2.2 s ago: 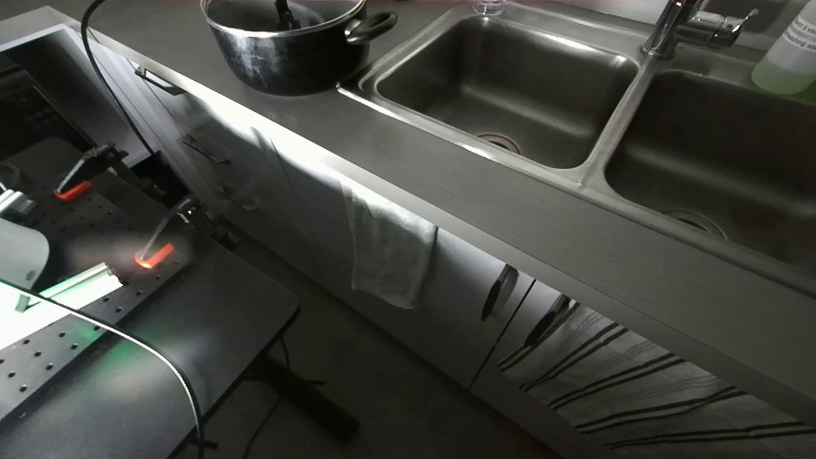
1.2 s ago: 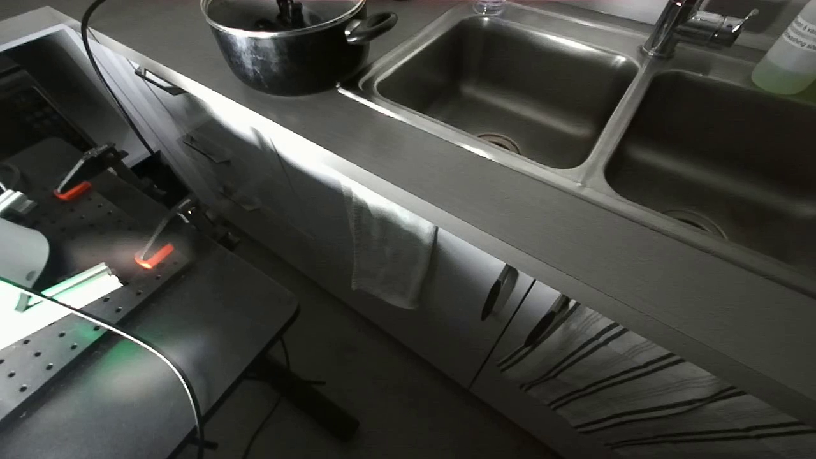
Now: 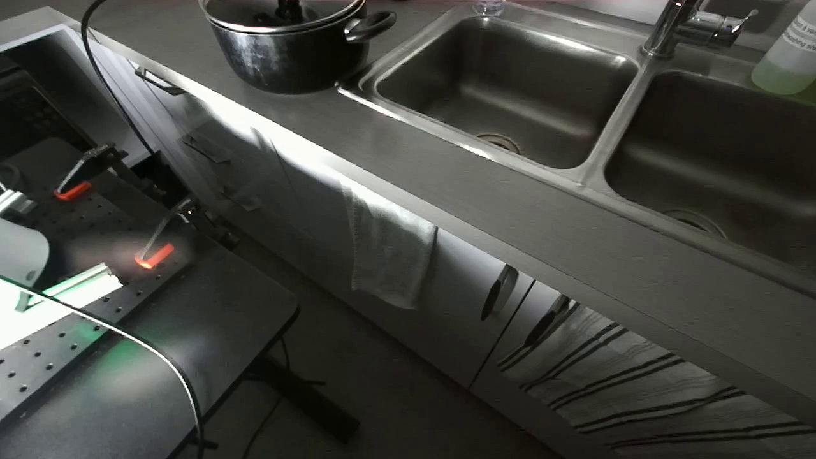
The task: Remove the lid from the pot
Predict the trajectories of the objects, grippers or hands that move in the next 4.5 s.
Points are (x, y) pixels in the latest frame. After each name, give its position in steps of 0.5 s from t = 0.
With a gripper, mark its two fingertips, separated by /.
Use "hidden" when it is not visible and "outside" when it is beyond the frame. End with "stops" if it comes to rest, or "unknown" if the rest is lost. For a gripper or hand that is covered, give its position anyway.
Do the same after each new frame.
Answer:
glass pot lid: (282, 1) hidden hidden hidden hidden hidden (161, 17) (185, 29) stops
black robot gripper: (286, 6)/(296, 0) outside outside outside outside outside outside (186, 8)/(198, 3) outside outside

